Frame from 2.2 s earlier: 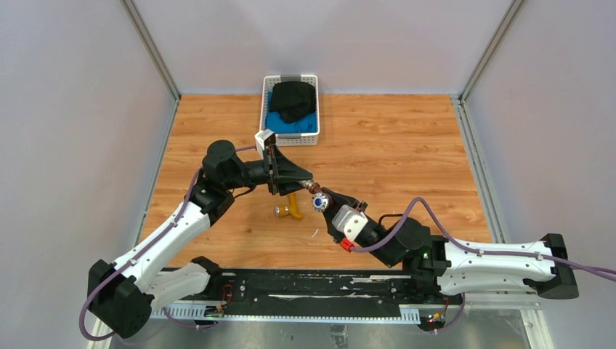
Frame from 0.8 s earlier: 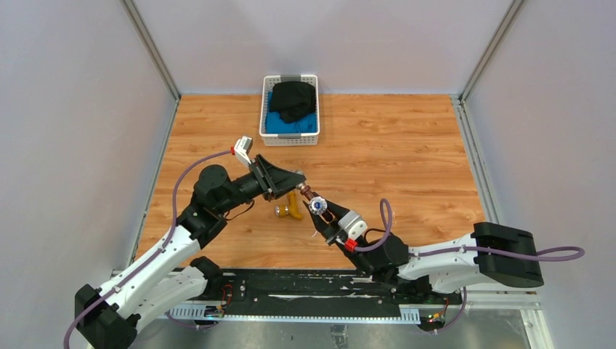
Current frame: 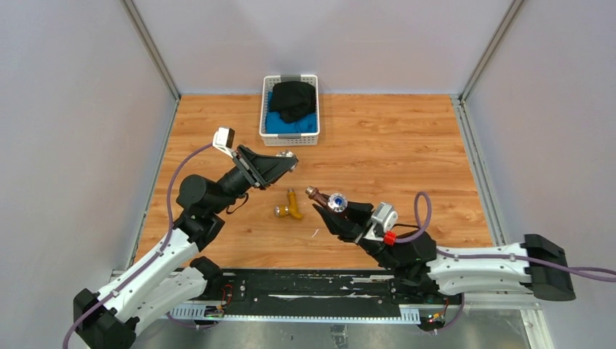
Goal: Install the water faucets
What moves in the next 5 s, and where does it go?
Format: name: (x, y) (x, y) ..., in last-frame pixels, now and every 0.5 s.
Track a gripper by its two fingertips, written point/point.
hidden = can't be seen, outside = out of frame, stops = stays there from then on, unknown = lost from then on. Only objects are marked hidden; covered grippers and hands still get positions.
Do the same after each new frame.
brown faucet with chrome knob: (329, 201) (320, 211) (315, 214) (313, 212) (312, 209) (310, 210) (307, 210) (306, 210) (308, 208) (317, 202) (323, 198)
silver metal tee fitting: (288, 159) (300, 169) (305, 174) (305, 174) (304, 174) (304, 175) (302, 175) stops
robot's left gripper: (296, 158)/(295, 157) (307, 170)/(308, 166) (309, 179)/(311, 175) (309, 179)/(310, 175) (309, 178)/(310, 174) (308, 179)/(309, 175) (307, 180)/(308, 176) (306, 181)/(308, 177) (306, 181)/(307, 177) stops

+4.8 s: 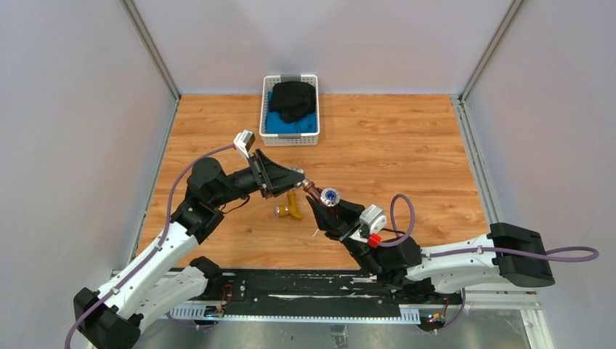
brown faucet with chrome knob: (323, 198) (322, 199) (313, 210) (306, 217) (304, 215) (303, 214) (302, 212) (302, 209) (307, 204) (311, 201) (318, 194)
robot's right gripper: (308, 195)/(315, 189) (311, 194)/(319, 187) (310, 205)/(312, 201) (306, 207)/(307, 204) (308, 202)/(309, 200) (306, 201)/(307, 198) (305, 200)/(306, 197) (304, 198)/(307, 194) (303, 196)/(309, 190) (300, 195)/(308, 189) (302, 191)/(309, 185)

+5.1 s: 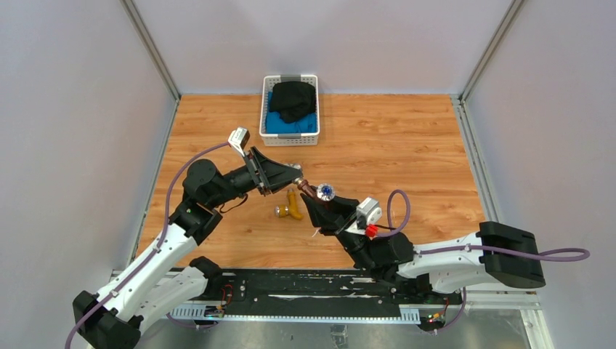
brown faucet with chrome knob: (319, 193) (317, 189) (315, 189) (313, 188) (311, 188) (309, 182) (302, 174) (302, 173) (307, 174) (308, 177) (306, 180)
silver metal tee fitting: (295, 172) (287, 173) (283, 174) (279, 174) (275, 176) (271, 176) (268, 177) (272, 178) (277, 177) (278, 182) (276, 190)
robot's left gripper: (302, 175)/(302, 172) (295, 174)/(295, 172) (295, 171)/(296, 171) (291, 172)/(292, 173) (289, 173)/(290, 178) (287, 173)/(288, 181) (282, 173)/(284, 182) (288, 180)/(289, 190) (293, 176)/(295, 186) (299, 176)/(305, 193) (297, 174)/(307, 202)
robot's right gripper: (303, 191)/(310, 185) (301, 188)/(305, 184) (300, 187)/(304, 183) (294, 190)/(297, 185) (291, 193)/(293, 186) (288, 192)/(287, 184) (285, 189)/(280, 186) (290, 193)/(284, 194) (294, 190)/(289, 192) stops

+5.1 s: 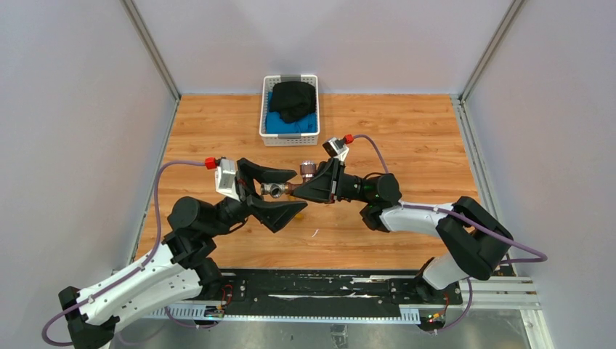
brown faucet with chrome knob: (306, 180) (312, 175) (321, 169) (330, 163) (332, 162) (331, 162) (331, 161) (327, 162) (319, 164) (311, 165) (304, 162)
silver metal tee fitting: (275, 191) (281, 182) (288, 174) (297, 167) (298, 165) (298, 165) (297, 164) (294, 165) (288, 166) (281, 166) (273, 161)
robot's left gripper: (297, 173)/(307, 201) (286, 165)/(301, 185) (262, 159)/(277, 167) (279, 176)/(288, 168) (291, 170)/(297, 162) (295, 169)/(301, 162) (297, 165)/(301, 160) (297, 162)/(299, 161) (290, 162)/(293, 165) (284, 164)/(288, 167) (274, 159)/(277, 160)
robot's right gripper: (293, 190)/(290, 191) (297, 186)/(294, 187) (307, 178)/(305, 177) (316, 171)/(317, 168) (316, 171)/(318, 167) (316, 171)/(318, 168) (314, 171)/(316, 168) (314, 171)/(315, 169) (306, 168)/(304, 170) (305, 172)/(300, 178) (309, 176)/(299, 187)

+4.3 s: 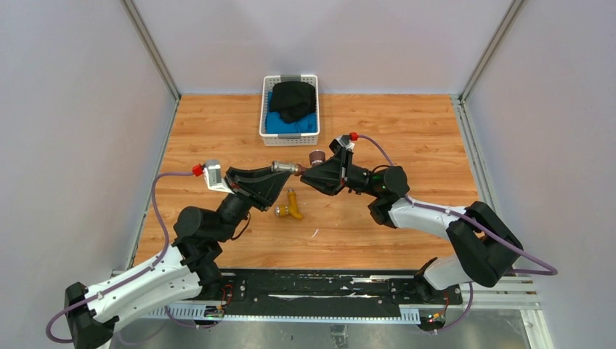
brown faucet with chrome knob: (314, 166) (306, 163) (298, 160) (307, 164) (321, 171) (318, 171) (315, 172) (312, 179) (316, 187) (311, 180) (307, 176)
silver metal tee fitting: (284, 168) (276, 163) (268, 157) (276, 157) (290, 158) (289, 156) (287, 153) (290, 154) (295, 160) (288, 158) (282, 157)
robot's left gripper: (286, 165)/(289, 169) (278, 160)/(282, 162) (268, 158)/(271, 156) (286, 152)/(288, 149) (293, 160)/(295, 156) (294, 161)/(296, 157) (291, 154)/(293, 151) (294, 153)/(295, 154) (298, 159)/(299, 160) (291, 157)/(294, 157) (283, 158)/(286, 156)
robot's right gripper: (304, 172)/(301, 176) (309, 170)/(299, 182) (315, 190)/(308, 198) (351, 202)/(363, 176) (333, 188)/(348, 160) (320, 178)/(326, 165) (314, 176)/(316, 172) (313, 181)/(312, 182) (320, 175)/(310, 189) (323, 174)/(311, 188) (325, 176)/(314, 190)

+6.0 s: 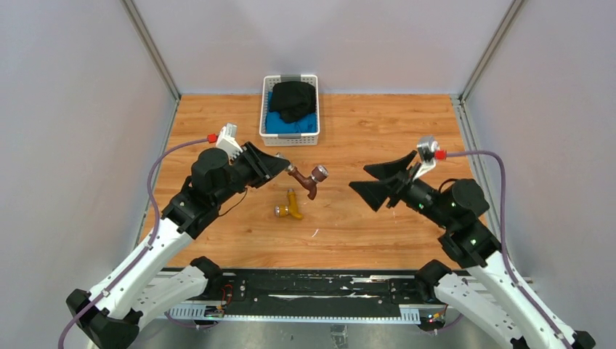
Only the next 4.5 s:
robot's right gripper: (350, 180)/(362, 166) (324, 202)/(335, 180) (315, 208)/(319, 188) (306, 199)/(305, 187) (306, 189)/(307, 185) (310, 188)/(313, 185) (309, 198)/(325, 177) (307, 191)/(314, 181) (310, 189)/(314, 184) (308, 180)/(307, 180)

